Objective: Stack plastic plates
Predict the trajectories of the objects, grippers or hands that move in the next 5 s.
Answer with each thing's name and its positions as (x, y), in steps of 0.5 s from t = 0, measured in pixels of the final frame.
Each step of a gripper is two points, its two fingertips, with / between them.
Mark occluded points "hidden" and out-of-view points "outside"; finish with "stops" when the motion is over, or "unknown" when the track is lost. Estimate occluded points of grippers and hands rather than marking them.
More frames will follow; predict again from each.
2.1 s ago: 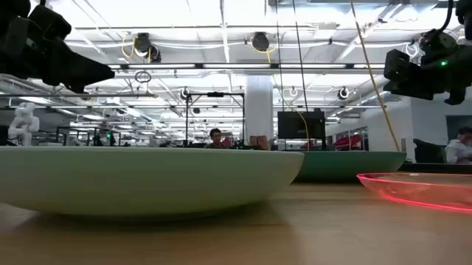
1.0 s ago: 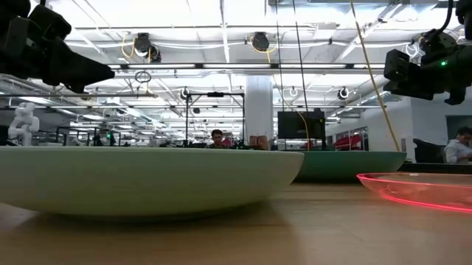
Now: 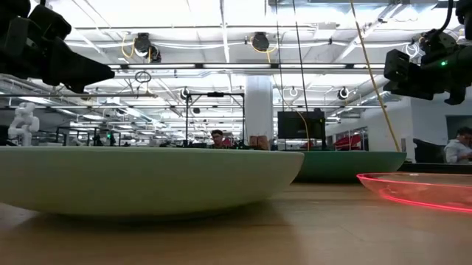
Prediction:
robot's left gripper: (114, 75)/(110, 71) (114, 75)/(110, 71) (114, 65)/(109, 63) (110, 23)/(105, 18) outside outside (157, 13)/(159, 6) (189, 40)/(192, 33) (218, 41)/(222, 35) (227, 85)/(234, 81) (252, 123)/(259, 120)
robot's right gripper: (385, 88)/(391, 90) (385, 88)/(391, 90) (385, 88)/(391, 90) (385, 88)/(391, 90) (373, 46)/(377, 51) (373, 25)/(377, 29) (357, 23)/(362, 26) (358, 32)/(363, 34) (341, 38)/(344, 43) (341, 45)/(344, 48) (342, 48)/(344, 50)

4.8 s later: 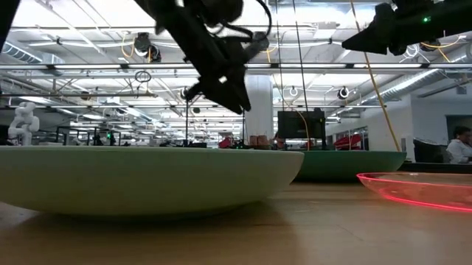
robot's left gripper: (244, 113)/(251, 110) (253, 128)/(261, 126) (245, 130)/(261, 127) (243, 147)/(260, 145) (245, 154)/(262, 153) (245, 154)/(263, 153) (248, 153)/(265, 151) (247, 152)/(265, 151) (247, 157)/(265, 156) stops

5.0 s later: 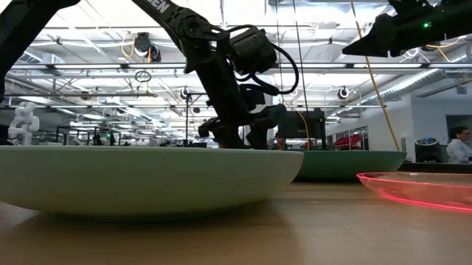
dark green plastic plate: (327, 166) (327, 166) (334, 166) (334, 164) (329, 150) (314, 140) (319, 154) (325, 165) (326, 165) (326, 165) (330, 165)
robot's left gripper: (248, 158)/(265, 157) (252, 154)/(267, 153) (260, 153)/(261, 153) (267, 147)/(267, 147) (277, 114)/(277, 114) (271, 97)/(271, 97) (273, 134)/(273, 134) (271, 139)/(276, 139) (262, 150)/(278, 149) (264, 155)/(280, 154) (268, 165)/(284, 165)

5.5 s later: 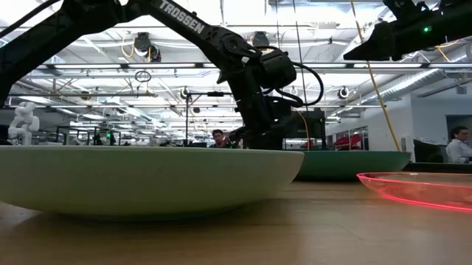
dark green plastic plate: (336, 165) (340, 155) (317, 125) (245, 89) (208, 74) (162, 96) (112, 112) (106, 123) hidden hidden hidden
robot's left gripper: (273, 165)/(280, 165) (288, 151)/(289, 151) (283, 96)/(283, 96) (225, 65)/(225, 65) (191, 51)/(192, 51) (144, 72)/(144, 72) (89, 85)/(90, 85) (85, 95)/(87, 95) (84, 94)/(89, 96) (92, 92)/(102, 96) (145, 80)/(151, 84)
robot's right gripper: (343, 59)/(346, 59) (343, 60)/(346, 59) (344, 63)/(347, 62) (346, 66)/(349, 65) (347, 72)/(350, 72) (348, 75)/(351, 75) (348, 75)/(351, 74) (348, 75)/(351, 74) (348, 75)/(351, 74) (348, 75)/(351, 74) (342, 56)/(345, 57)

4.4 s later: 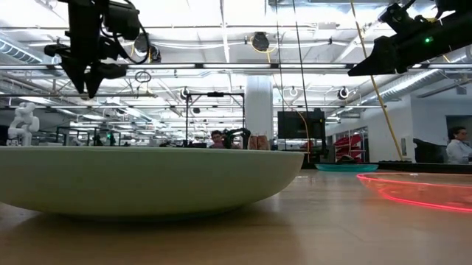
robot's left gripper: (84, 93)/(94, 97) (137, 79)/(144, 82) (154, 99)/(155, 102) (161, 89)/(158, 92) (155, 96)/(152, 94) (107, 127)/(118, 121) (97, 129)/(113, 122) (98, 127)/(116, 120) (92, 129)/(110, 123) (84, 145)/(89, 145) (98, 143)/(102, 142)
robot's right gripper: (348, 75)/(351, 74) (344, 59)/(347, 61) (322, 40)/(324, 45) (281, 40)/(284, 44) (274, 65)/(278, 68) (281, 73)/(283, 75) (291, 86)/(293, 86) (305, 99)/(306, 98) (302, 95)/(303, 94) stops

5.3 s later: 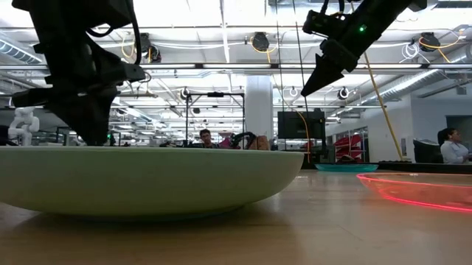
opaque red plastic plate: hidden hidden hidden hidden hidden hidden (186, 146) (176, 105) (144, 93) (119, 109) (115, 122)
robot's left gripper: (95, 144)/(105, 142) (90, 151)/(114, 147) (99, 159)/(123, 155) (105, 175)/(129, 172) (113, 176)/(127, 174) (125, 169)/(129, 168) (143, 129)/(146, 128) (149, 76)/(151, 76) (126, 66)/(128, 67) (107, 86)/(109, 86) (96, 105)/(98, 106)

